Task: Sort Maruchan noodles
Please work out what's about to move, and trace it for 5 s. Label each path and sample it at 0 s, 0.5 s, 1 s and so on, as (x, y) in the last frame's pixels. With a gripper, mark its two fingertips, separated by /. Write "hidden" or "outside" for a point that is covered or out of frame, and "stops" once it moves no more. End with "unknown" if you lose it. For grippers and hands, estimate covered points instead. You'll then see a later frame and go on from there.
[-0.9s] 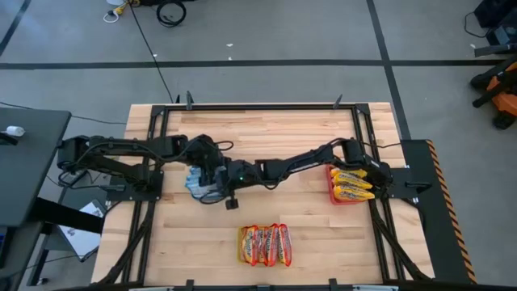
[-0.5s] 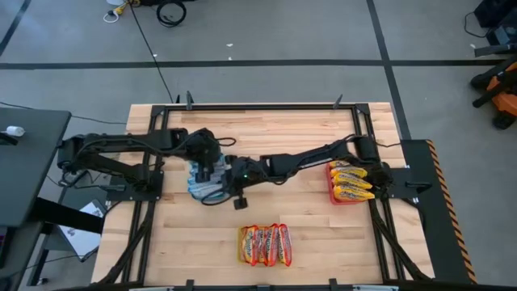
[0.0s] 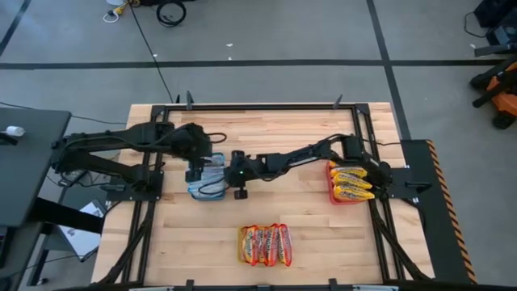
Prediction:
blue tray of blue noodle packets: (207, 176) (179, 179) (176, 179) (174, 179) stops
robot's left gripper: (212, 157)/(212, 162) (205, 150)/(205, 156) (214, 157)/(214, 161) (211, 156)/(211, 160) (201, 153)/(202, 157) (232, 150)/(232, 154) (218, 144)/(218, 149) (201, 149)/(202, 154) (199, 161)/(199, 166) (200, 165)/(200, 171) (200, 168)/(199, 173)
robot's right gripper: (228, 181)/(227, 175) (201, 191)/(201, 186) (235, 200)/(233, 194) (251, 193)/(251, 187) (251, 185)/(251, 178) (256, 164)/(256, 158) (290, 151)/(291, 149) (318, 165)/(318, 165) (332, 162)/(332, 162) (325, 171)/(325, 171) (324, 175)/(324, 175)

